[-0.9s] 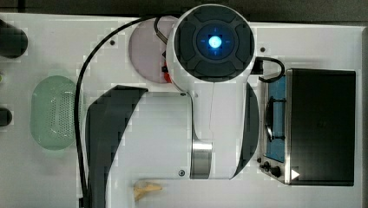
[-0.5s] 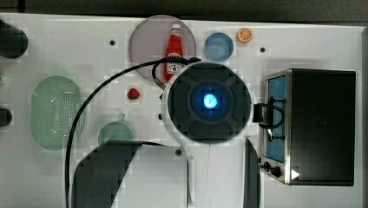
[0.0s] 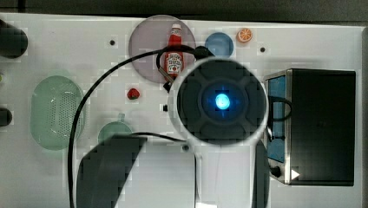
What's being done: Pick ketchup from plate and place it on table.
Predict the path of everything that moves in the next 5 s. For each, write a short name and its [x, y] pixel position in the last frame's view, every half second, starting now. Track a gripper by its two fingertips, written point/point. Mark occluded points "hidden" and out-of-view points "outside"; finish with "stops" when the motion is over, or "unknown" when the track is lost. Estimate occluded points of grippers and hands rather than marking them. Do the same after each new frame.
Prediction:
red ketchup bottle: [174, 54] hidden hidden hidden hidden hidden hidden hidden hidden hidden [209, 79]
gripper: [210, 123]/[180, 95] [200, 106]/[173, 84] [195, 93]/[170, 79] [196, 76]/[169, 69] [193, 65]/[167, 60] [189, 63]/[165, 60] [186, 63]/[165, 61] [183, 60]/[168, 59] [186, 59]/[169, 56] [206, 60]/[183, 56] [214, 92]/[194, 85]

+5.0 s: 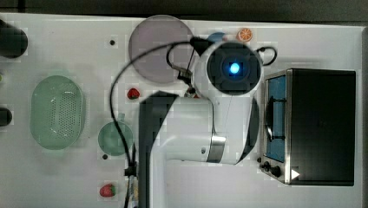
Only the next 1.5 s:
red ketchup bottle: [209, 79] hidden [199, 116] [199, 116]
gripper: [215, 89]/[194, 82] [204, 131]/[188, 126] [203, 125]/[187, 119] [207, 113]/[183, 106]

